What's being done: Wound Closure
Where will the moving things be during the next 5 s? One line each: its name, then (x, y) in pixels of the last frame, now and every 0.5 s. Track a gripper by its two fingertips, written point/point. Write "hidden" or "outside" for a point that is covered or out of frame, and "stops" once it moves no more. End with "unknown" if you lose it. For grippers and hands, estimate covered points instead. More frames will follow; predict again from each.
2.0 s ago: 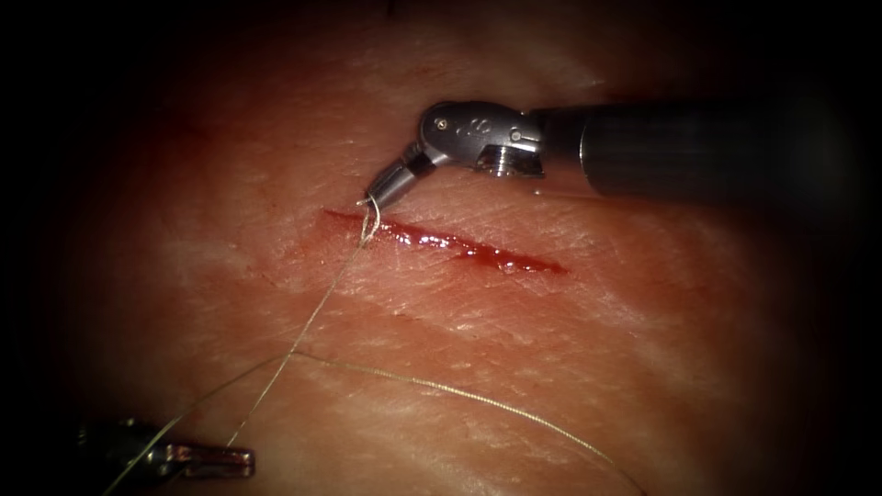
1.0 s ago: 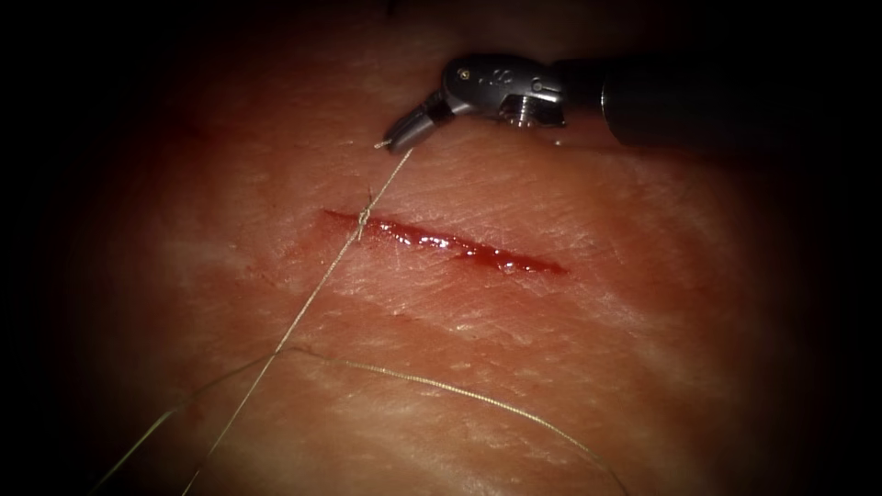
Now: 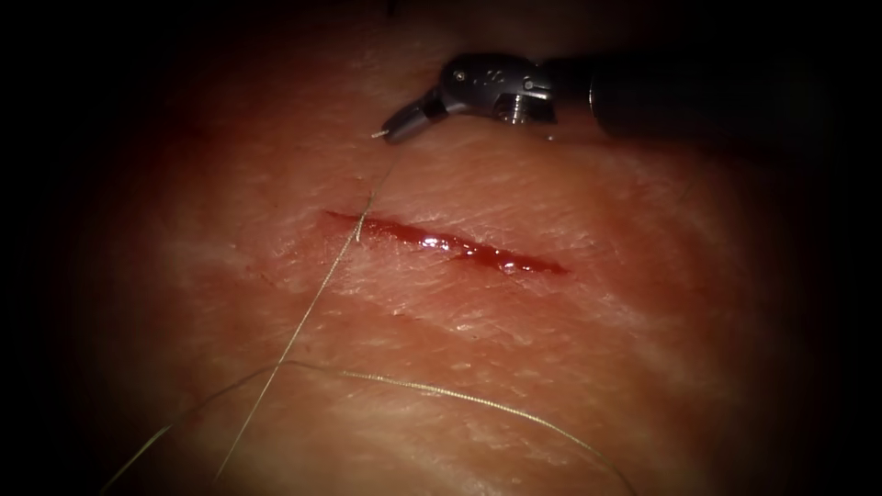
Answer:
pale suture thread: (328, 369) (366, 343) (394, 321) (358, 317) (345, 296) (351, 290) (386, 303) (369, 309) (354, 338) (346, 347) (353, 321)
left gripper: outside outside (153, 308)/(153, 326) (193, 226)/(194, 245) (307, 161)/(307, 179) (333, 125)/(333, 140) (333, 101)/(333, 114) (280, 121)/(280, 137) (239, 214)/(238, 230) (226, 274)/(222, 290) (241, 226)/(238, 240)
right gripper: (382, 132)/(387, 141) (406, 70)/(403, 110) (396, 30)/(386, 96) (241, 128)/(230, 172) (251, 189)/(225, 227) (226, 255)/(218, 288) (236, 277)/(229, 309) (290, 248)/(283, 281) (294, 235)/(287, 267) (294, 236)/(289, 268) (313, 214)/(306, 243)

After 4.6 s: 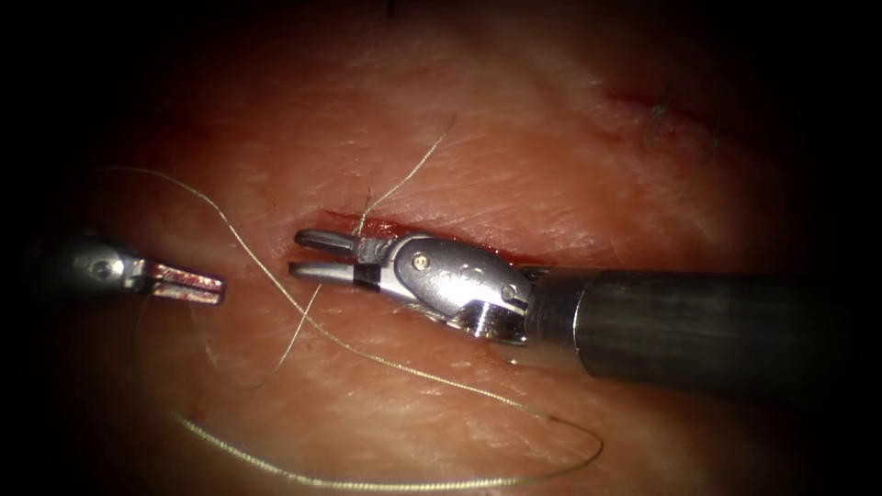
pale suture thread: (345, 347) (355, 315) (365, 282) (350, 292) (343, 300) (338, 290) (338, 295) (343, 296) (339, 302) stops
left gripper: (225, 284)/(220, 299) (245, 211)/(243, 225) (265, 139)/(265, 152) (295, 131)/(296, 145) (363, 121)/(364, 138) (354, 122)/(354, 137) (345, 126)/(345, 140) (328, 127)/(328, 142) (311, 144)/(311, 158) (312, 168)/(314, 180) (345, 196)/(346, 209)
right gripper: (295, 237)/(289, 269) (317, 209)/(310, 237) (339, 180)/(331, 205) (302, 173)/(293, 193) (240, 220)/(234, 234) (227, 245)/(220, 266) (231, 208)/(209, 273) (251, 182)/(223, 254) (293, 162)/(260, 233) (346, 143)/(315, 193) (368, 138)/(334, 179)

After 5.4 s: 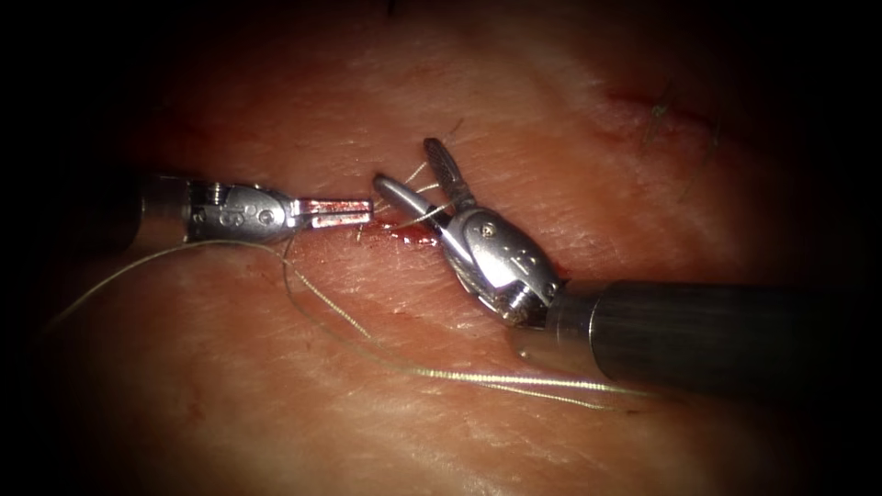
pale suture thread: (338, 306) (345, 307) (352, 309) (358, 309) (350, 298) (335, 300) (320, 285) (308, 261) (295, 233) (291, 208) (292, 204)
left gripper: (372, 205)/(372, 218) (384, 197)/(383, 210) (396, 189)/(395, 202) (407, 179)/(406, 193) (397, 168)/(397, 182) (367, 130)/(366, 144) (349, 64)/(348, 77) (337, 19)/(337, 32) outside outside outside
right gripper: (429, 141)/(375, 179) (445, 131)/(391, 158) (462, 121)/(407, 138) (473, 113)/(420, 121) (432, 126)/(405, 132) (378, 178)/(366, 182) (349, 233)/(338, 239) (346, 271)/(335, 278) (347, 300)/(335, 307) (351, 319)/(338, 326) (353, 330)/(340, 338)

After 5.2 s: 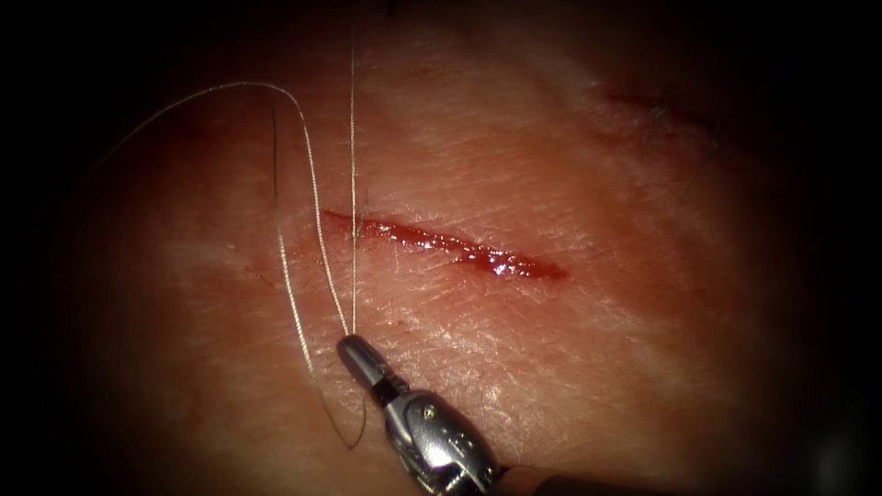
pale suture thread: (292, 207) (278, 238) (276, 310) (262, 333) (245, 349) (239, 354) (238, 357) (235, 360) (229, 361) (222, 364) (214, 369)
left gripper: outside outside outside (240, 17)/(240, 32) (232, 10)/(232, 25) (231, 7)/(231, 22) (234, 7)/(234, 22) (236, 9)/(235, 24) (223, 4)/(221, 17) outside outside
right gripper: (353, 335)/(339, 343) (396, 357)/(365, 381) (515, 422)/(506, 427) (482, 245)/(454, 304) (356, 169)/(324, 233) (316, 164)/(285, 223) (292, 176)/(264, 235) (281, 172)/(251, 232) (271, 184)/(262, 205) (367, 192)/(345, 249) (456, 233)/(427, 300)

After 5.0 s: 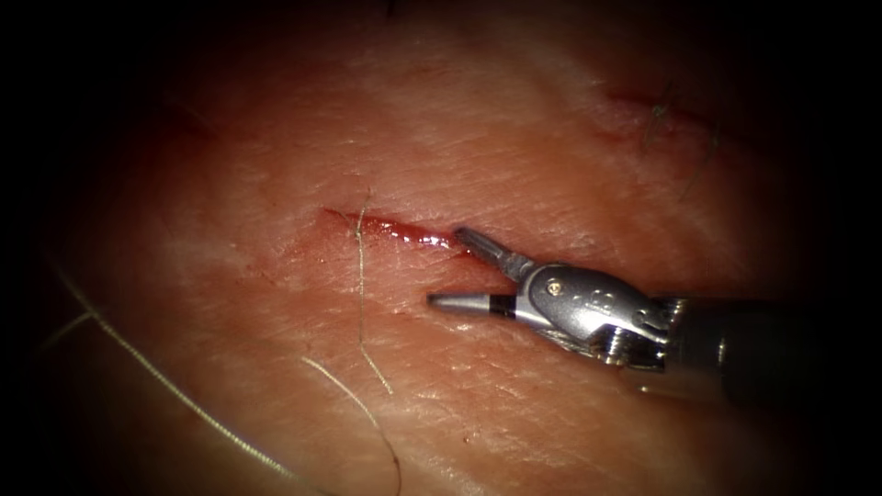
pale suture thread: (214, 369) (214, 379) (193, 358) (190, 309) (197, 322) (220, 338) (238, 355) (237, 354) (234, 351) (234, 322) (238, 291)
left gripper: outside outside (207, 96)/(193, 201) (392, 178)/(378, 279) (388, 267)/(367, 352) (392, 311)/(368, 386) (410, 330)/(391, 382) (389, 332)/(376, 368) (377, 334)/(371, 351) (332, 272)/(328, 282) (308, 214)/(305, 225)
right gripper: (456, 233)/(427, 300) (449, 260)/(422, 329) (442, 270)/(416, 338) (441, 272)/(413, 341) (441, 278)/(413, 346) (441, 284)/(414, 352) (442, 288)/(415, 356) (443, 291)/(417, 359) (444, 292)/(417, 360) (444, 259)/(415, 327) (392, 220)/(364, 287)

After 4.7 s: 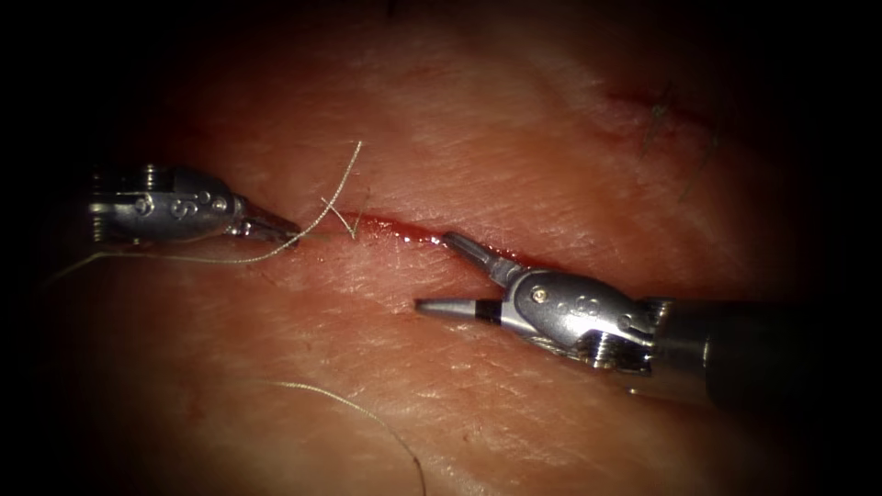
pale suture thread: (234, 303) (241, 282) (241, 289) (241, 293) (233, 295) (217, 317) (217, 345) (241, 365) stops
left gripper: (302, 230)/(298, 240) (313, 204)/(310, 215) (319, 212)/(315, 223) (321, 216)/(317, 227) (309, 214)/(305, 225) (236, 180)/(232, 190) (187, 143)/(184, 152) (226, 130)/(225, 139) (207, 85)/(198, 174) (186, 77)/(172, 164) (256, 238)/(229, 330)
right gripper: (444, 237)/(415, 304) (358, 209)/(331, 276) (319, 193)/(290, 258) (292, 182)/(264, 247) (282, 195)/(270, 227) (358, 245)/(343, 286) (443, 281)/(416, 354) (464, 276)/(437, 347) (462, 280)/(433, 350) stops

